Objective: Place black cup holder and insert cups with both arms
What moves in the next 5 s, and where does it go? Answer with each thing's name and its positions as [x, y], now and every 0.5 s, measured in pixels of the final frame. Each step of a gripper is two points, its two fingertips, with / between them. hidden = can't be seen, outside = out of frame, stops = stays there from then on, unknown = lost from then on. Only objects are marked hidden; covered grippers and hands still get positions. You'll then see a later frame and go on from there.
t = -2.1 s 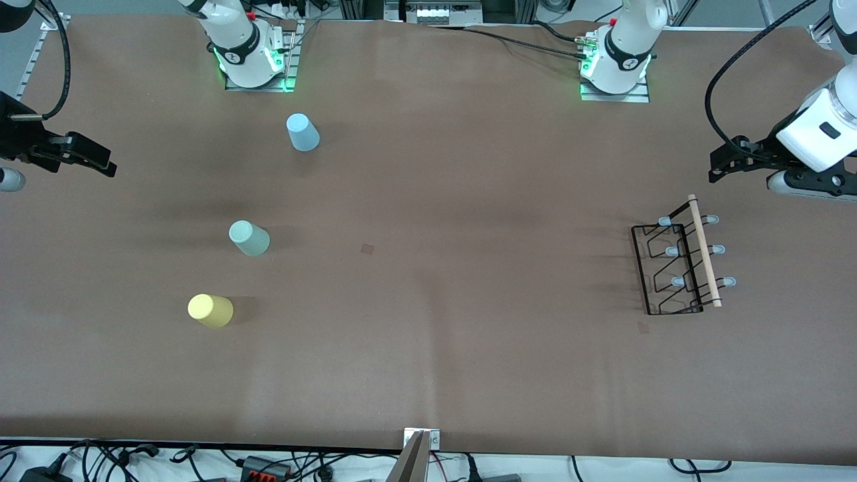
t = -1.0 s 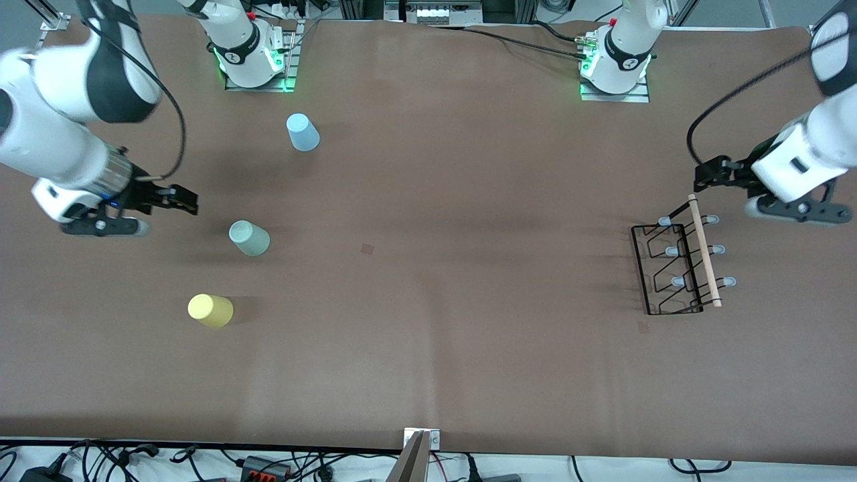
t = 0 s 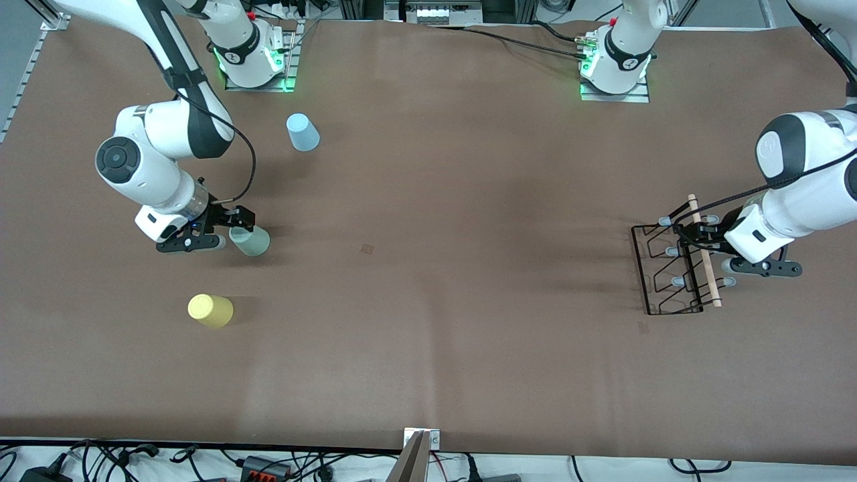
black wire cup holder with wooden handle: [680, 261] [678, 261] [677, 261] [623, 248] [564, 238] [516, 234] [467, 230] [453, 229] stops
pale green cup: [249, 238] [249, 238] [249, 238] [249, 239] [248, 239] [246, 237] [244, 235] [266, 225] [299, 211] [348, 197] [407, 182]
robot's left gripper: [683, 242]/[721, 245] [685, 245]/[705, 247] [694, 246]/[700, 247] [662, 231]/[669, 233] [551, 216]/[558, 218] [477, 214]/[484, 215] [451, 209]/[457, 209] [442, 209]/[466, 211] [452, 202]/[494, 206] [582, 219]/[628, 231] [651, 196]/[702, 209]
robot's right gripper: [212, 233]/[249, 229] [219, 230]/[254, 226] [225, 232]/[260, 229] [228, 232]/[261, 229] [234, 233]/[257, 231] [222, 232]/[247, 229] [225, 225]/[251, 221] [239, 221]/[266, 220] [277, 200]/[304, 205] [347, 168]/[372, 177] [408, 155]/[433, 165]

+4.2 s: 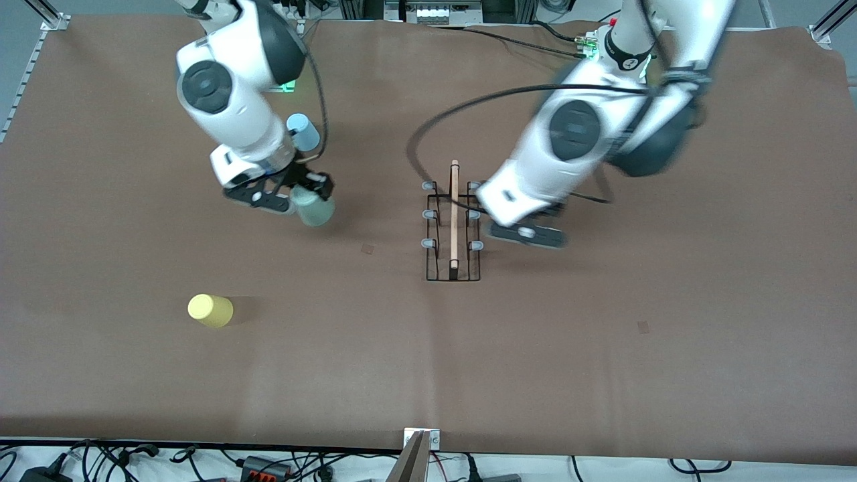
pale green cup: [311, 206] [369, 192] [423, 179] [426, 189] [426, 193] [432, 197] stops
robot's left gripper: [491, 205]/[535, 213] [616, 220]/[664, 234] [653, 182]/[704, 195] [699, 184]/[748, 199] [697, 184]/[747, 192] [711, 182]/[764, 189] [719, 179]/[773, 186] [713, 175]/[766, 182] [683, 182]/[733, 192] [690, 187]/[741, 198] [694, 180]/[747, 191]
robot's right gripper: [300, 190]/[326, 197] [373, 158]/[398, 168] [413, 162]/[437, 172] [417, 172]/[441, 182] [414, 172]/[446, 185] [391, 191]/[426, 206] [262, 220]/[304, 228] [179, 246]/[222, 240] [160, 282]/[199, 269] [166, 300]/[204, 286] [174, 309]/[212, 296]

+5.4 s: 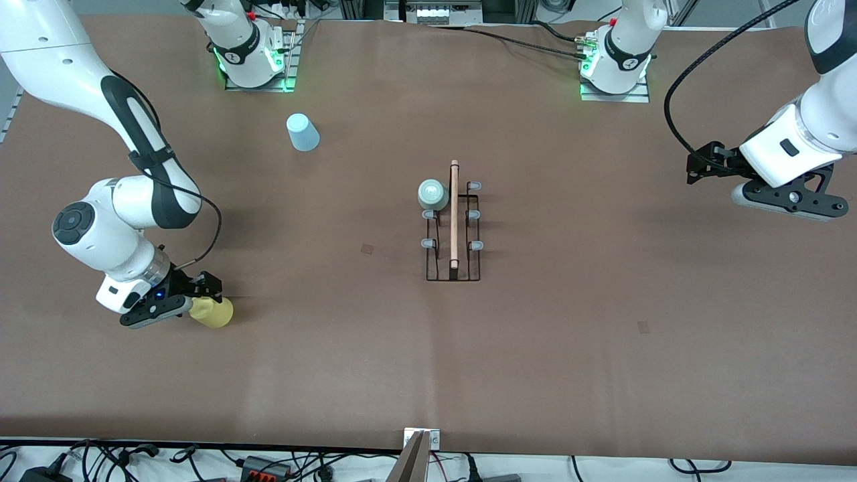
yellow cup: [210, 311] [210, 311] [209, 312] [207, 310] [276, 279] [357, 246] [406, 246] [424, 249] stops
robot's right gripper: [181, 313]/[217, 301] [185, 314]/[221, 302] [192, 315]/[217, 306] [186, 316]/[213, 306] [229, 277]/[258, 275] [338, 237]/[367, 241] [390, 232]/[418, 239] [407, 242]/[434, 249] [413, 241]/[439, 248] [406, 240]/[444, 250] [344, 251]/[385, 263]

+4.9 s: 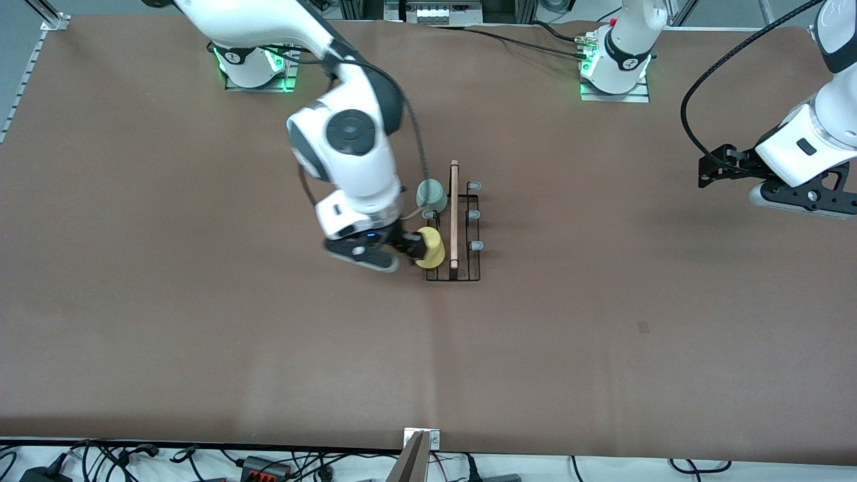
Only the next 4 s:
robot's right gripper: [374, 250]/[414, 261] [217, 240]/[260, 255] [70, 211]/[114, 227] [22, 168]/[69, 187] [36, 170]/[87, 183] [55, 174]/[107, 182] [40, 172]/[95, 178] [33, 171]/[88, 176] [33, 171]/[88, 176]

